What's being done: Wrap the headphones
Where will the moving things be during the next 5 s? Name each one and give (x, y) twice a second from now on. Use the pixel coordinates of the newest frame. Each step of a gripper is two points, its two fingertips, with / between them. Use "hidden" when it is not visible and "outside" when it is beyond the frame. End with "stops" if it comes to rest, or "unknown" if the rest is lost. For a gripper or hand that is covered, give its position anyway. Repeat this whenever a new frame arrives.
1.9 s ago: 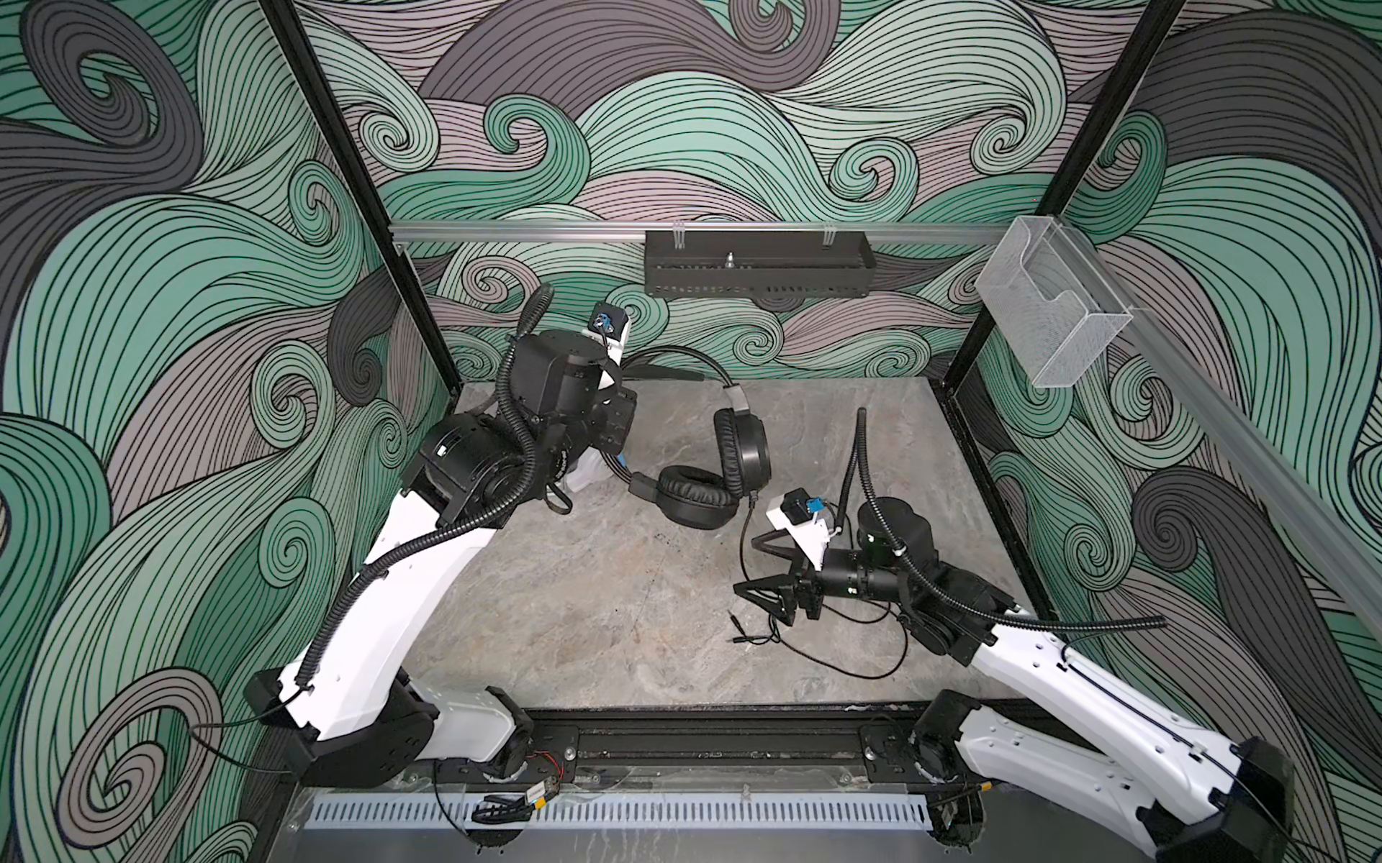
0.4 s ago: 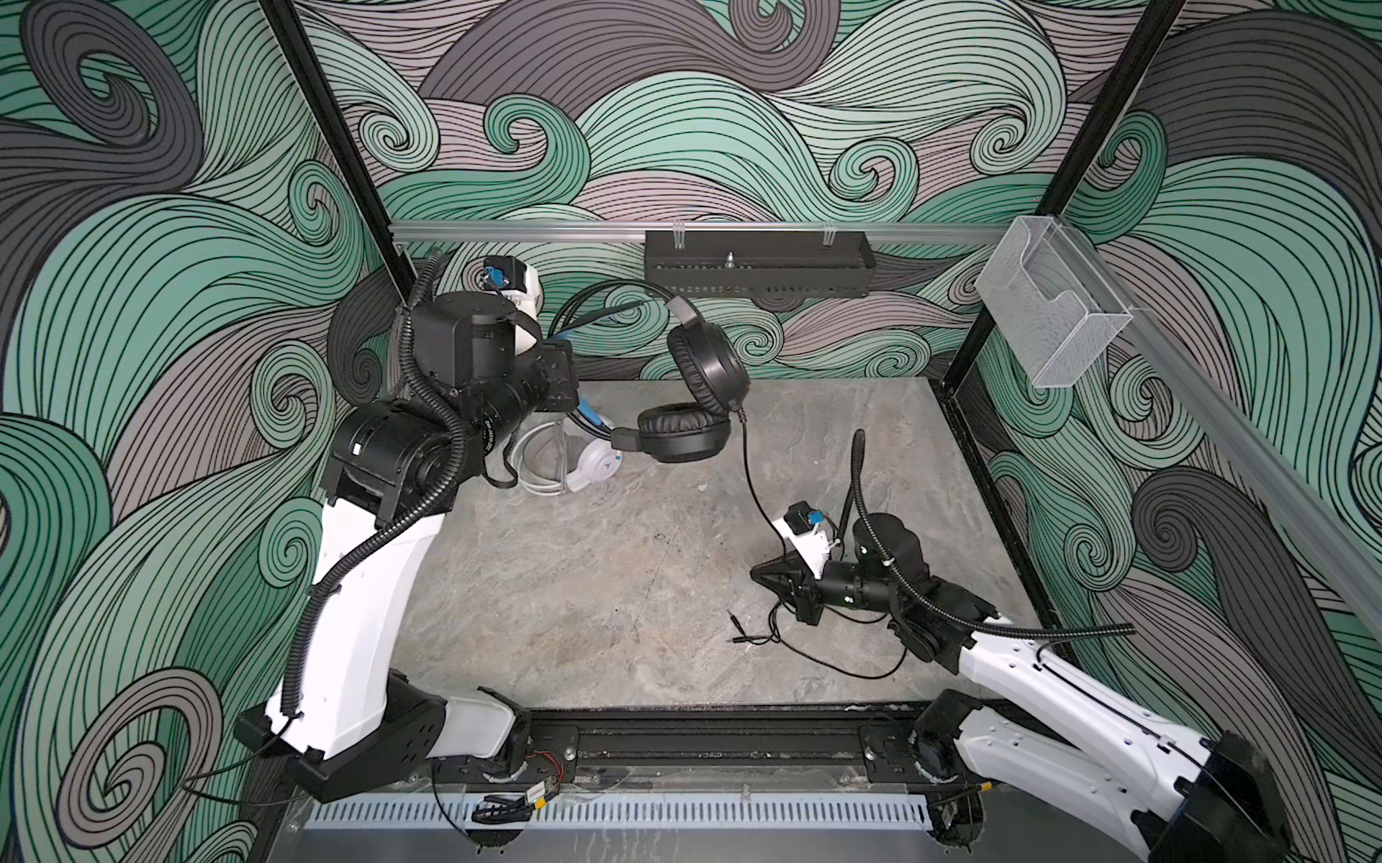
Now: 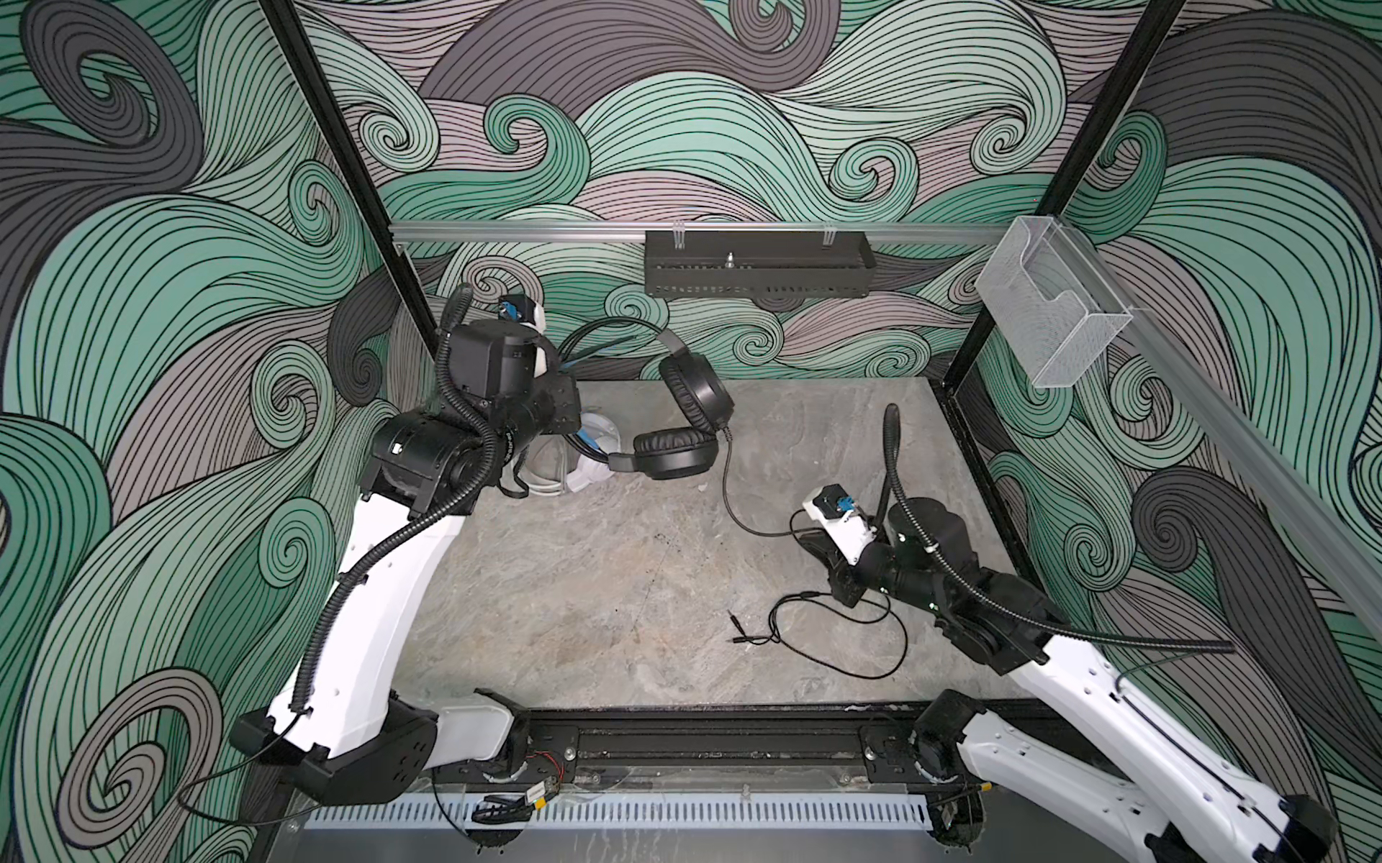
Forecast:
black wired headphones: (654, 408) (674, 464) (715, 544) (731, 551) (745, 526) (759, 490) (765, 460) (771, 431) (777, 406) (775, 385) (760, 359)
robot's left gripper: (560, 384)/(562, 384) (593, 432)/(595, 433) (647, 480)/(649, 481) (673, 484)/(674, 485) (677, 469)/(679, 470) (680, 427)/(682, 427) (679, 413)/(681, 413) (683, 385)/(685, 385) (690, 366)/(691, 366) (687, 361)/(689, 360) (658, 344)/(660, 343)
robot's right gripper: (802, 541)/(803, 540) (803, 469)/(804, 467) (770, 438)/(771, 437) (778, 447)/(792, 427) (790, 461)/(823, 426) (800, 508)/(840, 461) (768, 494)/(801, 452) (766, 470)/(781, 455) (756, 477)/(767, 467) (756, 494)/(758, 493) (758, 521)/(759, 520)

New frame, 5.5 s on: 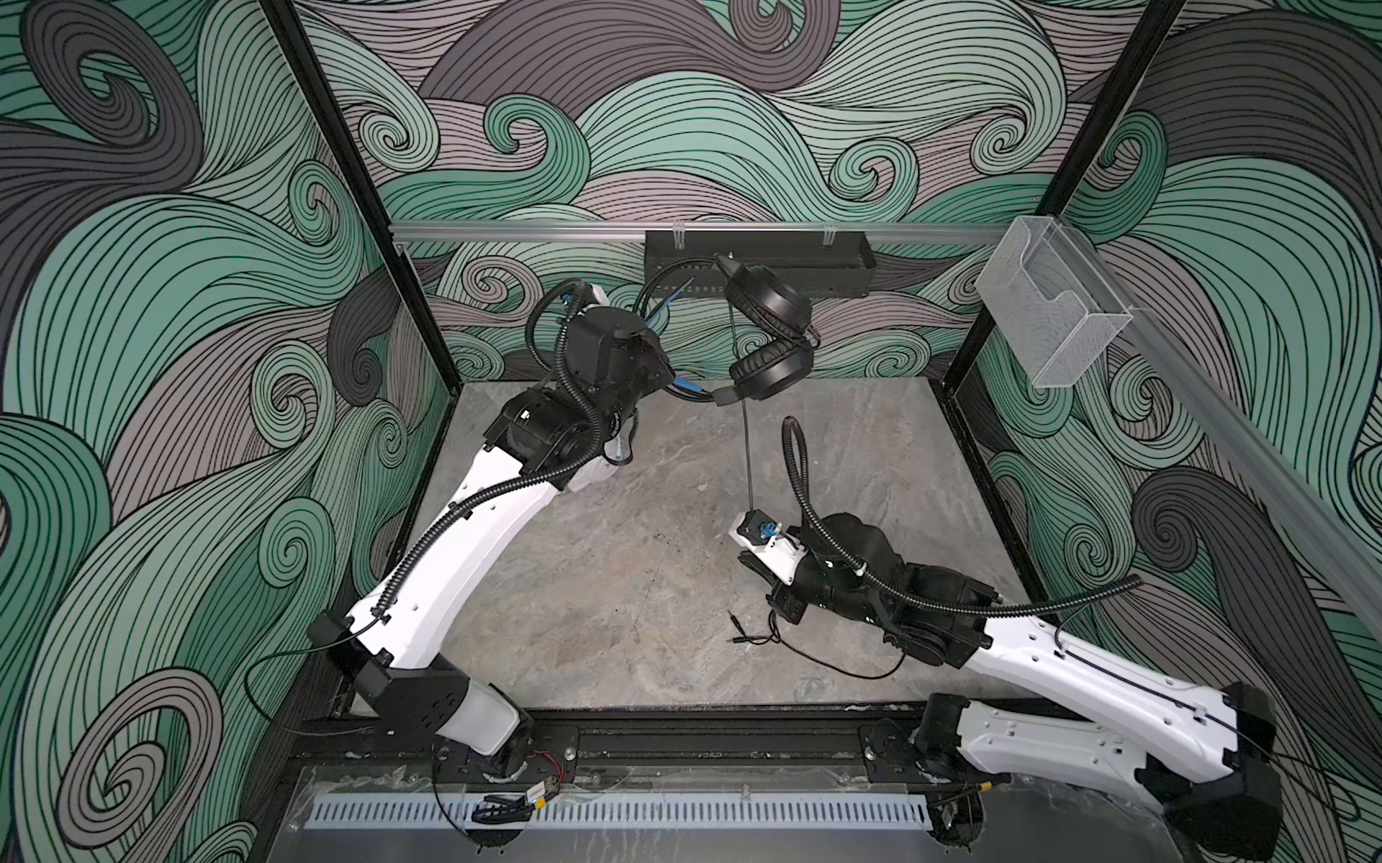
black wired headphones: (743, 332) (743, 338) (743, 337) (735, 376) (728, 449) (726, 476) (725, 498) (723, 503) (720, 485) (713, 473) (727, 487)
robot's left gripper: (645, 347)/(647, 346) (655, 357)/(656, 356) (661, 369)/(662, 367) (648, 376)/(650, 375) (654, 416)/(656, 416) (653, 424)/(655, 424) (650, 445)/(652, 445) (643, 444)/(645, 445) (634, 434)/(636, 435) (615, 425)/(617, 426) (648, 429)/(650, 430)
robot's right gripper: (740, 560)/(741, 558) (722, 564)/(723, 562) (727, 571)/(728, 569) (714, 554)/(715, 553) (740, 504)/(741, 503) (717, 488)/(718, 486) (728, 478)/(729, 476) (760, 472)/(761, 470) (747, 473)/(747, 471) (742, 488)/(743, 486) (785, 435)/(786, 432)

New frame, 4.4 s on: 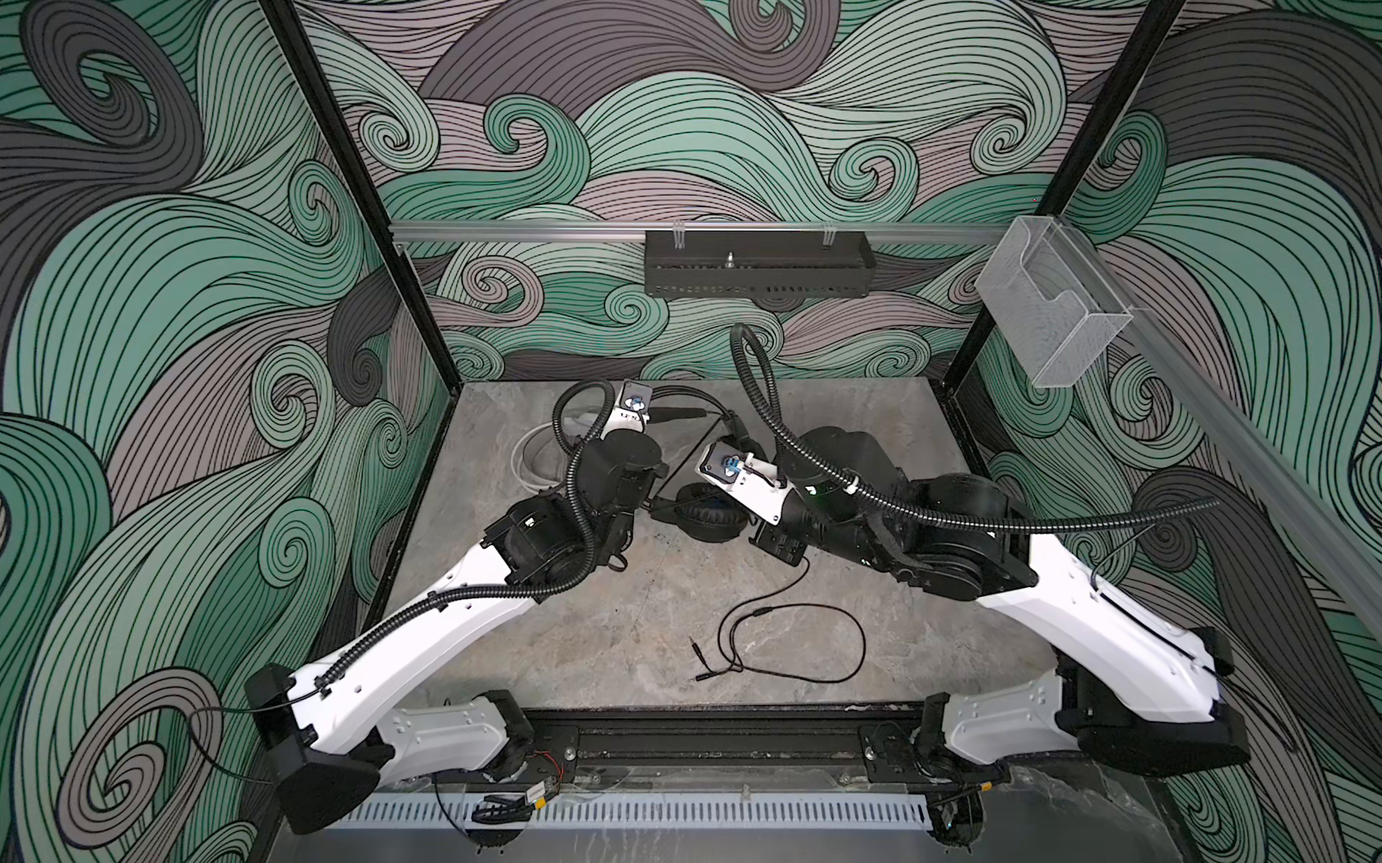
black wired headphones: (710, 470) (724, 484) (721, 522) (724, 532) (737, 516) (752, 494) (768, 456) (778, 409) (763, 358) (727, 314) (706, 296)
robot's left gripper: (616, 426)/(618, 426) (640, 426)/(642, 427) (653, 465)/(654, 466) (653, 466)/(655, 467) (663, 458)/(665, 459) (668, 425)/(670, 426) (672, 395)/(674, 395) (669, 356)/(672, 357) (654, 337)/(657, 336) (613, 330)/(615, 329) (613, 330)/(615, 328)
robot's right gripper: (737, 490)/(738, 488) (784, 442)/(785, 439) (805, 396)/(808, 390) (839, 408)/(841, 405) (827, 416)/(836, 410) (792, 421)/(806, 411) (760, 411)/(778, 399) (736, 430)/(748, 423) (734, 462)/(741, 458) (740, 474)/(741, 474) (720, 522)/(721, 521)

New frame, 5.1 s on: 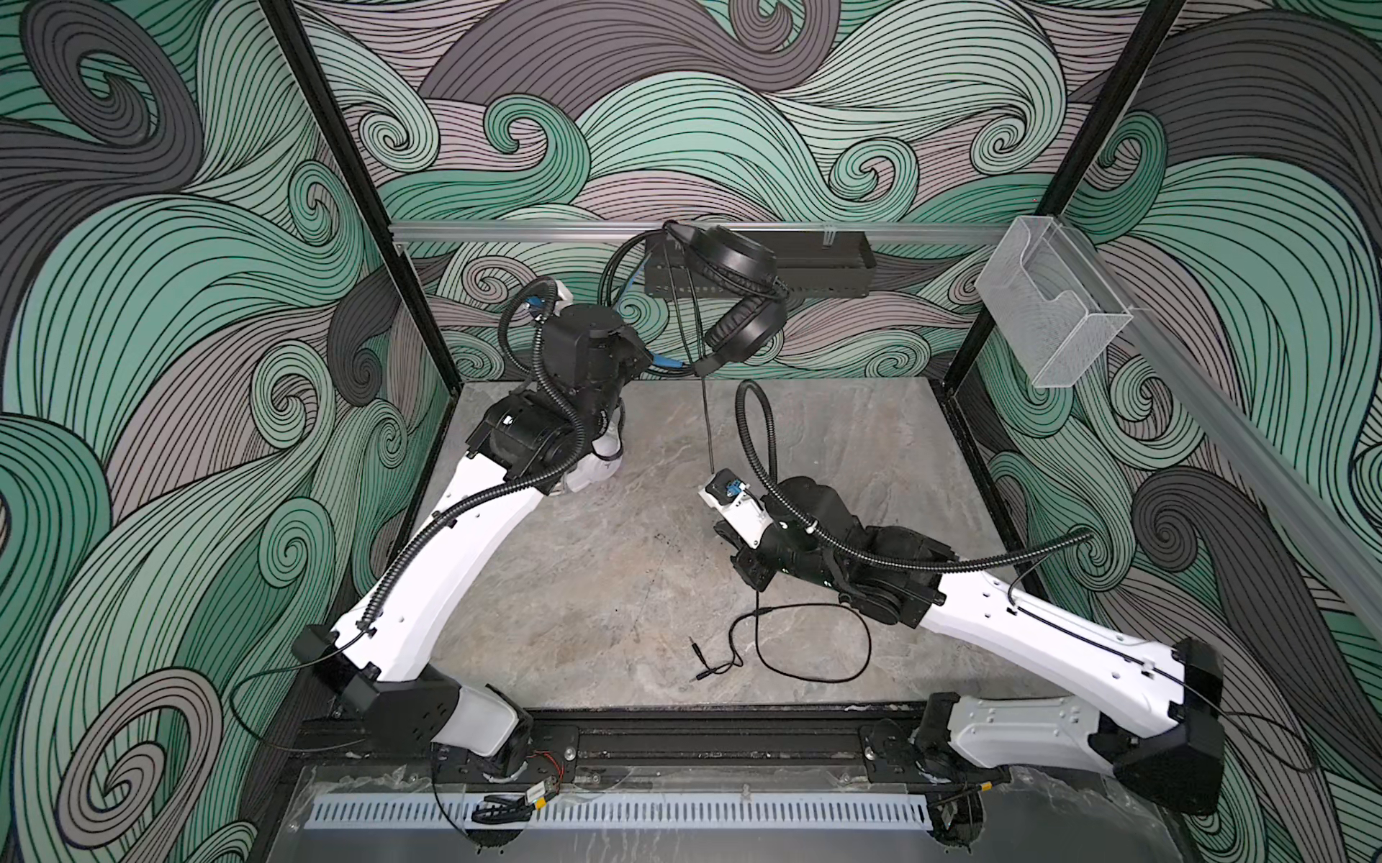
black wired headphones: (708, 298) (730, 434) (726, 507) (726, 525) (730, 529) (730, 534) (730, 539) (754, 478) (769, 420) (751, 374) (725, 316)
robot's left gripper: (618, 332)/(619, 331) (665, 419)/(667, 419) (652, 457)/(654, 458) (659, 468)/(660, 469) (662, 479)/(664, 480) (660, 481)/(661, 482) (669, 459)/(670, 460) (677, 405)/(679, 406) (670, 340)/(673, 341) (634, 322)/(636, 322) (593, 313)/(596, 312)
robot's right gripper: (718, 528)/(719, 527) (736, 492)/(737, 490) (770, 472)/(771, 470) (776, 477)/(777, 475) (794, 461)/(795, 455) (825, 462)/(826, 460) (808, 455)/(817, 447) (773, 433)/(784, 425) (752, 442)/(760, 435) (752, 456)/(754, 454) (750, 463)/(751, 462)

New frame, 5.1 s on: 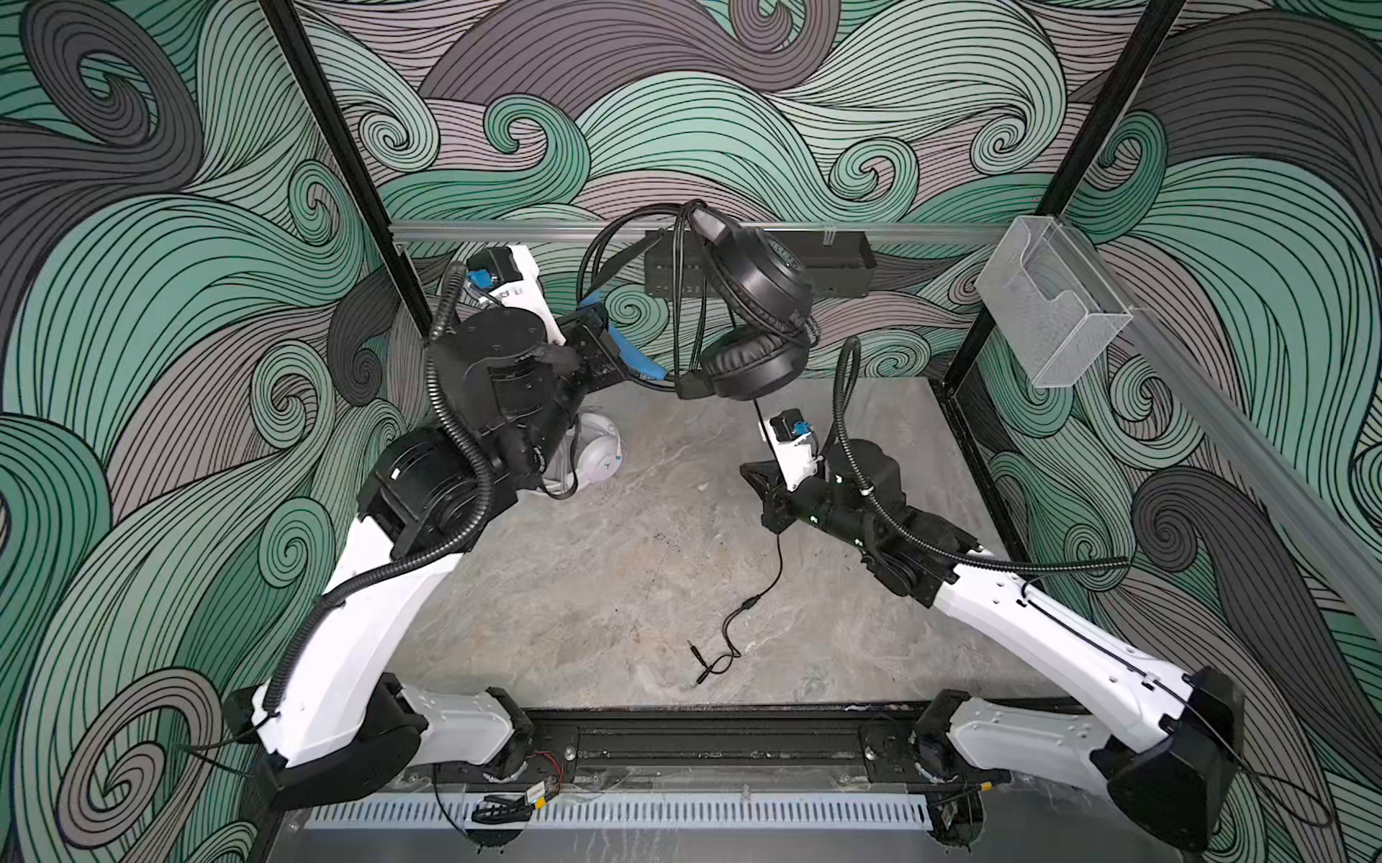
black wired headphones: (719, 304) (719, 293) (717, 309) (728, 373) (720, 432) (717, 467) (717, 524) (715, 520) (719, 509) stops
robot's left gripper: (598, 310)/(600, 309) (624, 324)/(626, 322) (616, 331)/(618, 330) (625, 361)/(627, 360) (633, 397)/(635, 398) (639, 416)/(641, 416) (661, 445)/(663, 446) (651, 448)/(652, 449) (646, 440)/(648, 441) (649, 441)/(651, 442) (655, 431)/(657, 433)
robot's right gripper: (743, 469)/(744, 469) (717, 488)/(718, 487) (703, 506)/(703, 505) (734, 479)/(734, 478) (732, 474)/(732, 472) (729, 452)/(730, 447) (751, 443)/(752, 440) (720, 442)/(720, 440) (747, 432)/(747, 430) (788, 426)/(792, 421) (777, 460)/(783, 453)

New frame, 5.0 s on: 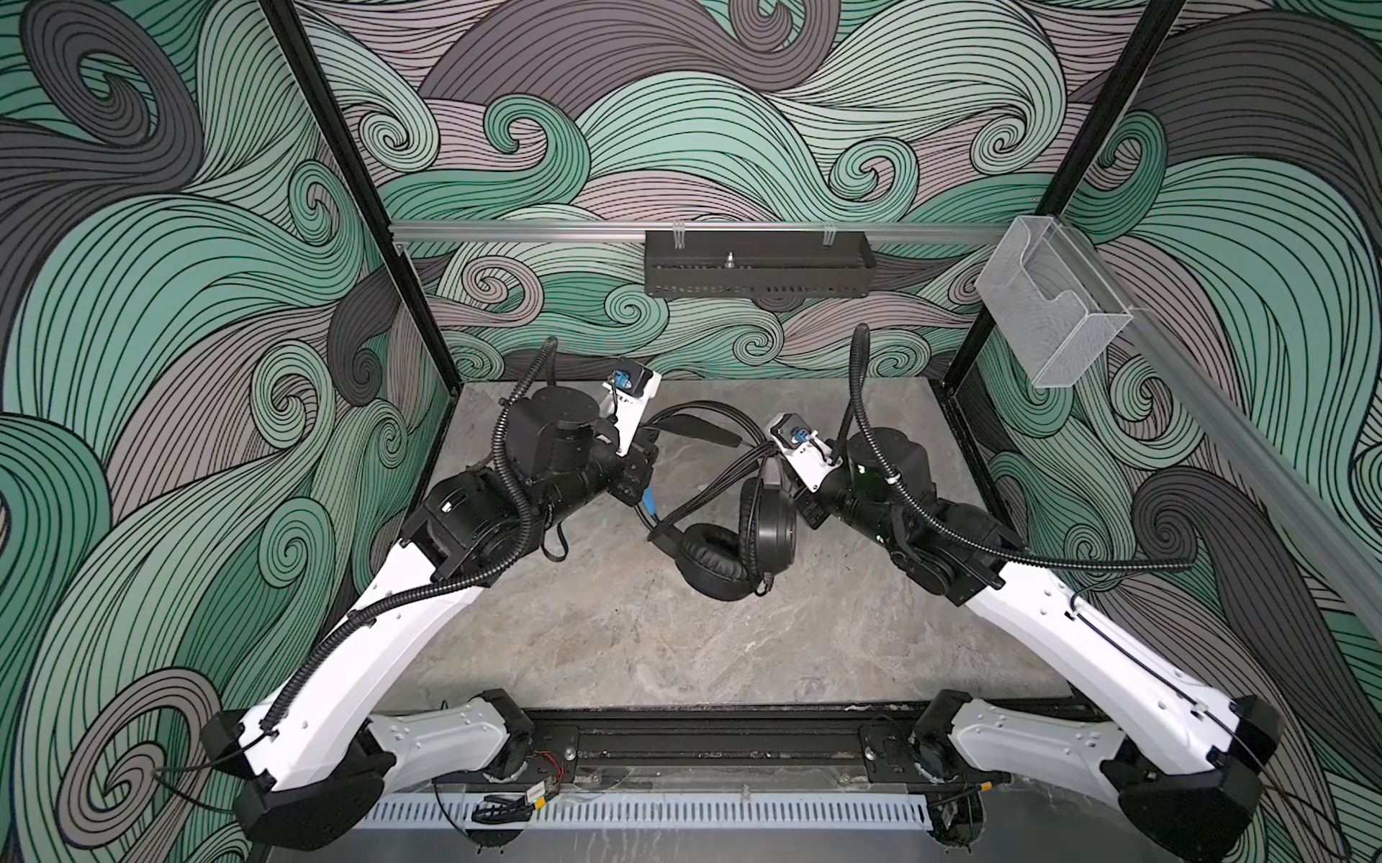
black wired headphones: (726, 509) (743, 488) (747, 466) (745, 452) (743, 437) (741, 423) (723, 382) (713, 353) (702, 359) (710, 417) (720, 501)
robot's left gripper: (655, 431)/(657, 433) (661, 408)/(663, 409) (660, 394)/(662, 394) (658, 385)/(660, 386) (651, 378)/(653, 379) (643, 369)/(645, 370) (626, 370)/(627, 369) (625, 371)/(626, 370) (624, 389)/(625, 388) (623, 414)/(625, 414) (650, 448)/(652, 449)
robot's right gripper: (777, 460)/(783, 453) (750, 470)/(772, 451) (749, 487)/(763, 475) (742, 499)/(758, 486) (744, 513)/(758, 503) (745, 516)/(752, 511) (755, 523)/(755, 523) (745, 550)/(746, 549) (723, 557)/(723, 556) (715, 517)/(716, 516) (721, 506)/(722, 505)

